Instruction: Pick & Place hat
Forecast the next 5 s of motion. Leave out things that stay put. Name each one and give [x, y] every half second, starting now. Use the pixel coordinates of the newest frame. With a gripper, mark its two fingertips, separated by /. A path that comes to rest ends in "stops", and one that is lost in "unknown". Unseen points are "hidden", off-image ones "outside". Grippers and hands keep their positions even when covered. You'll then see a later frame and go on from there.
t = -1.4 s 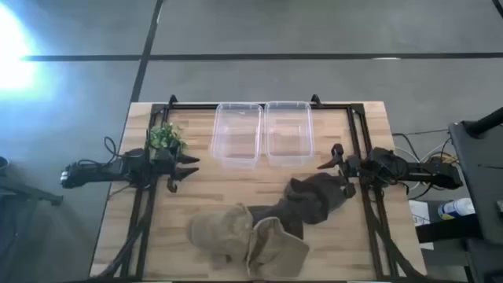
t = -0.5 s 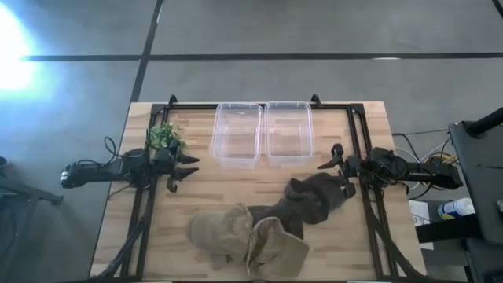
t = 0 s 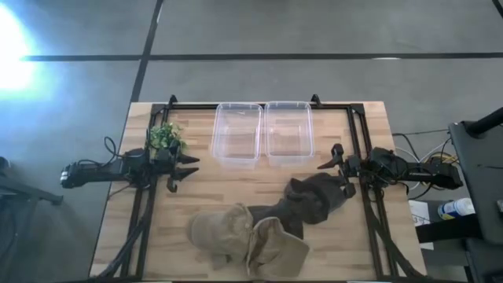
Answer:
tan cap: [277, 248] [277, 248] [277, 248] [277, 248] [277, 248] [277, 248] [277, 248] [277, 248] [275, 248] [278, 153] [289, 123]
robot's right gripper: [320, 178]/[317, 169] [320, 178]/[317, 169] [320, 178]/[317, 170] [318, 169]/[316, 169] [320, 175]/[317, 175] [309, 211]/[310, 209] [296, 239]/[297, 229] [288, 252]/[289, 244] [290, 246]/[290, 245] [285, 161]/[286, 161] [305, 123]/[305, 123]

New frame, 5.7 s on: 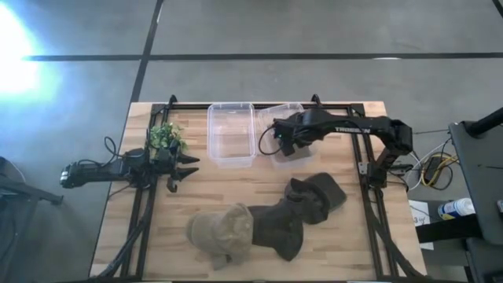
tan cap: [223, 231] [223, 231] [223, 231] [223, 231] [223, 231] [223, 231] [224, 233] [225, 234] [226, 233] [226, 221] [228, 197]
robot's left gripper: [200, 162]/[199, 169] [199, 159]/[198, 166] [198, 158]/[195, 160] [200, 162]/[198, 163] [199, 202]/[199, 205] [193, 220]/[194, 222] [193, 231]/[197, 234] [191, 234]/[194, 237] [207, 230]/[209, 233] [214, 226]/[214, 226] [207, 201]/[207, 201]
robot's right gripper: [302, 140]/[303, 139] [295, 140]/[297, 138] [291, 136]/[298, 131] [268, 159]/[272, 153] [261, 193]/[265, 187] [241, 211]/[246, 206] [243, 224]/[248, 219] [244, 225]/[249, 220] [242, 224]/[247, 220] [235, 212]/[240, 207] [254, 181]/[258, 173]

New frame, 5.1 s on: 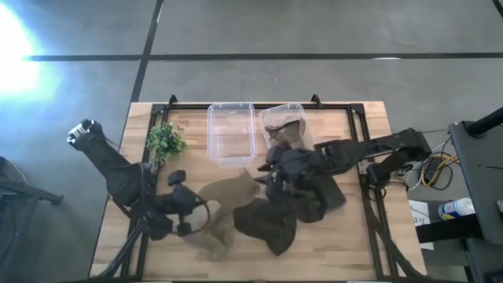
tan cap: [229, 193] [237, 190] [243, 187] [253, 176] [270, 154] [286, 131] [290, 121] [287, 119] [284, 117] [298, 117] [304, 124]
robot's left gripper: [208, 201]/[208, 201] [222, 191]/[222, 191] [230, 185]/[230, 185] [237, 179]/[237, 180] [227, 160]/[229, 168] [209, 157]/[213, 167] [207, 169]/[212, 177] [207, 169]/[212, 177] [212, 160]/[217, 167] [226, 149]/[230, 156] [230, 154]/[234, 161]
robot's right gripper: [256, 179]/[258, 171] [250, 189]/[250, 179] [251, 179]/[251, 169] [252, 178]/[253, 171] [256, 163]/[256, 163] [279, 121]/[279, 121] [281, 112]/[282, 112] [278, 100]/[278, 99] [278, 128]/[278, 128] [297, 130]/[297, 130] [300, 149]/[300, 149]

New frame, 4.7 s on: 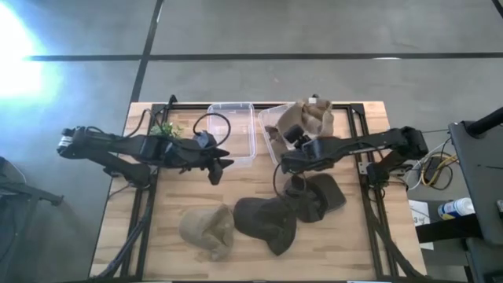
tan cap: [305, 120] [303, 127] [301, 133] [300, 137] stops
tan cap: [207, 231] [207, 231] [207, 231] [207, 231] [207, 231] [207, 231] [214, 232] [218, 233] [224, 236] [233, 241] [242, 241]
black cap: [267, 223] [267, 223] [267, 224] [267, 224] [267, 224] [267, 224] [272, 225] [274, 225] [280, 226] [288, 227] [296, 230]
black cap: [314, 197] [314, 197] [315, 198] [316, 200] [316, 200] [316, 200] [318, 200] [319, 200] [323, 199] [329, 198] [334, 197]
robot's left gripper: [229, 153]/[233, 159] [230, 154]/[235, 161] [230, 155]/[234, 162] [218, 174]/[222, 181] [179, 200]/[185, 205] [176, 218]/[183, 221] [188, 224]/[192, 225] [193, 222]/[197, 223] [203, 223]/[205, 225] [220, 230]/[223, 232] [230, 233]/[230, 234]
robot's right gripper: [301, 142]/[301, 142] [297, 151]/[297, 150] [299, 163]/[294, 159] [287, 161]/[286, 151] [275, 183]/[276, 173] [273, 198]/[274, 190] [270, 203]/[271, 195] [266, 211]/[267, 202] [254, 221]/[254, 213] [251, 230]/[251, 222] [249, 226]/[248, 218]

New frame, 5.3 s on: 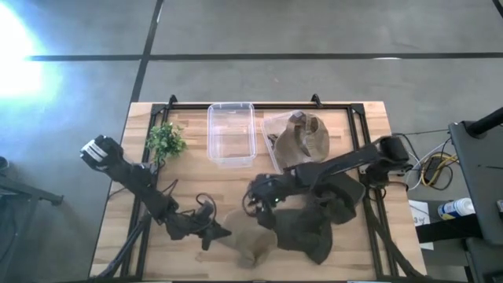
tan cap: [248, 237] [245, 224] [248, 214] [253, 210] [254, 210] [254, 211] [255, 207] [256, 199] [262, 172] [295, 118] [301, 127]
black cap: [302, 232] [296, 226] [293, 224] stops
robot's left gripper: [231, 232]/[231, 233] [221, 205]/[221, 205] [224, 212]/[224, 212] [232, 207]/[232, 207] [228, 209]/[228, 209] [230, 208]/[230, 208] [235, 198]/[235, 198] [237, 194]/[236, 197] [222, 174]/[224, 182] [212, 165]/[215, 172] [216, 170]/[220, 177]
robot's right gripper: [248, 215]/[248, 207] [262, 181]/[263, 172] [261, 196]/[260, 188] [255, 208]/[253, 201] [254, 193]/[252, 189] [253, 192]/[252, 184] [253, 201]/[251, 194] [251, 195]/[251, 195] [254, 163]/[254, 162] [292, 114]/[292, 113] [298, 124]/[298, 124]

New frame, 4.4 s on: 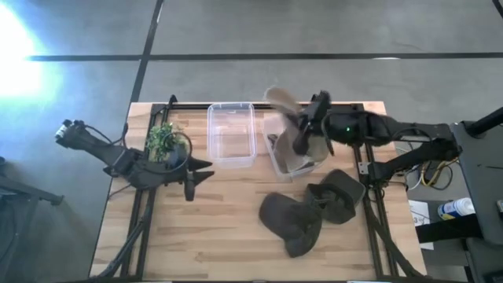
tan cap: [292, 146] [292, 146] [292, 146] [291, 149] [288, 152] [287, 154] [287, 154] [287, 153] [282, 140] stops
tan cap: [301, 139] [301, 139] [301, 139] [299, 143] [297, 147] [296, 150] [296, 150] [296, 149] [289, 134] [288, 130] [288, 130]
tan cap: [294, 116] [300, 125] [306, 134] [304, 140] [300, 145] [298, 148] [298, 147] [299, 146] [292, 132] stops
black cap: [292, 223] [292, 223] [292, 223] [292, 223] [292, 223] [292, 223] [292, 223] [292, 223] [292, 223] [292, 223] [274, 225]
clear plastic bin: [294, 144] [294, 144] [294, 144] [292, 147] [290, 151] [288, 153] [288, 153] [288, 153] [280, 137] [277, 134] [277, 134]
robot's left gripper: [211, 164]/[214, 171] [216, 169]/[219, 176] [215, 170]/[218, 177] [215, 173]/[218, 179] [215, 174]/[218, 181] [215, 175]/[218, 181] [215, 175]/[218, 181] [215, 175]/[218, 181] [215, 177]/[218, 184] [215, 177]/[218, 184] [210, 195]/[213, 200]
robot's right gripper: [284, 116]/[284, 115] [298, 123]/[298, 123] [299, 156]/[299, 156] [289, 173]/[288, 172] [286, 177]/[282, 171] [290, 185]/[286, 175] [280, 175]/[282, 167] [291, 201]/[295, 194] [268, 174]/[273, 169] [300, 232]/[301, 225] [274, 228]/[274, 221]

